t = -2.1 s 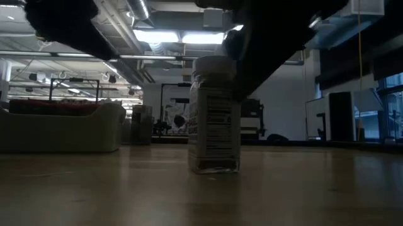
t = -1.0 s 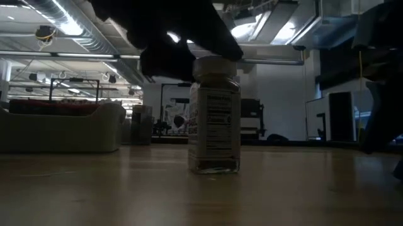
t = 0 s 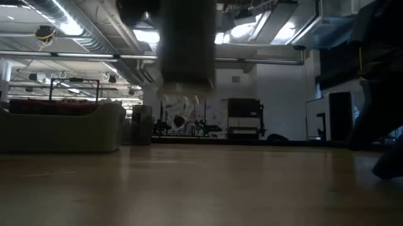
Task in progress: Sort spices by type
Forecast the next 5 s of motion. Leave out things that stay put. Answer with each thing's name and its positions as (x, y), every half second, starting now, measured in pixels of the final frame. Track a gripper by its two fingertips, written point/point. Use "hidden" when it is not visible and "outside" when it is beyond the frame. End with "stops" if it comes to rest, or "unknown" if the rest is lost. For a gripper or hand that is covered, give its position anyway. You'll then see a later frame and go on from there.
robot's left gripper: (206, 19)/outside outside outside outside outside outside outside outside outside outside outside
robot's right gripper: (375, 174)/(350, 149) (365, 169)/(343, 148) (339, 165)/(325, 147) (330, 168)/(319, 150) (328, 166)/(317, 150) (327, 166)/(317, 150) (328, 166)/(318, 150) (340, 174)/(322, 154) outside/(354, 100) outside outside

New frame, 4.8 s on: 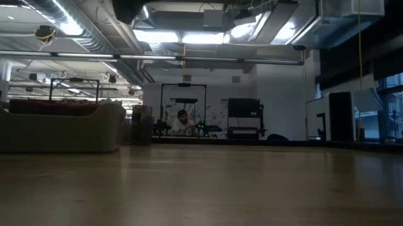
robot's left gripper: outside (238, 13)/outside (240, 9)/outside (239, 11)/outside (240, 10)/outside (240, 10)/outside (240, 11)/outside (240, 11)/outside (239, 12)/outside outside outside
robot's right gripper: outside outside outside outside outside outside outside outside outside outside outside/(374, 38)

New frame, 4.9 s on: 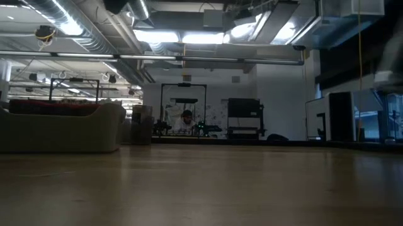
round spice jar with copper lid: (392, 62) (294, 78) (234, 93) (229, 107) (223, 121) stops
robot's left gripper: outside (138, 31)/(141, 13) (136, 62)/(142, 57) (141, 78)/(149, 81) (155, 76)/(164, 79) (199, 68)/(208, 61) (211, 80)/(222, 77) (220, 99)/(232, 96) (222, 101)/(234, 98) (226, 91)/(239, 86) (223, 94)/(240, 88)
robot's right gripper: outside (281, 72)/(269, 70) (225, 100)/(227, 102) (225, 119)/(228, 120) (246, 102)/(243, 105) (286, 107)/(280, 111) (279, 131)/(279, 135) stops

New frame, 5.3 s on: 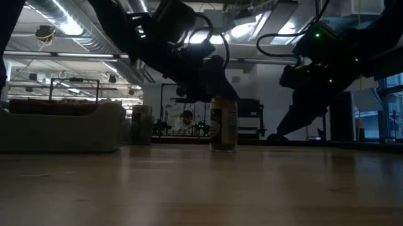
round spice jar with copper lid: (224, 124) (223, 124) (222, 124) (217, 116) (191, 77) (162, 89) (132, 101) hidden hidden hidden hidden
robot's left gripper: (220, 101)/(238, 97) (219, 103)/(237, 100) (221, 109)/(238, 104) (223, 107)/(235, 104) (195, 68)/(207, 65) (135, 54)/(148, 55) (122, 77)/(137, 80) (115, 95)/(130, 98) (105, 106)/(121, 108) (110, 99)/(128, 101) (137, 73)/(149, 68)
robot's right gripper: (278, 132)/(278, 136) (275, 129)/(276, 134) (275, 129)/(276, 134) (275, 129)/(276, 134) (275, 129)/(276, 134) (274, 128)/(275, 133) stops

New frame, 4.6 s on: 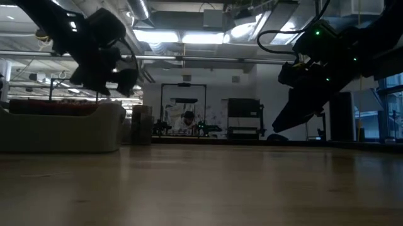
robot's left gripper: (112, 95)/(129, 97) (146, 69)/(153, 62) (144, 49)/(144, 48) (123, 46)/(123, 46) (117, 41)/(117, 41) (115, 51)/(114, 51) (106, 56)/(106, 56) (108, 60)/(108, 60) stops
robot's right gripper: (272, 128)/(275, 132) (267, 122)/(271, 128) (263, 80)/(264, 89) (288, 50)/(287, 50) (307, 65)/(306, 66) (311, 71)/(311, 73) (311, 71)/(311, 72) (311, 71)/(310, 72) (310, 69)/(310, 70) stops

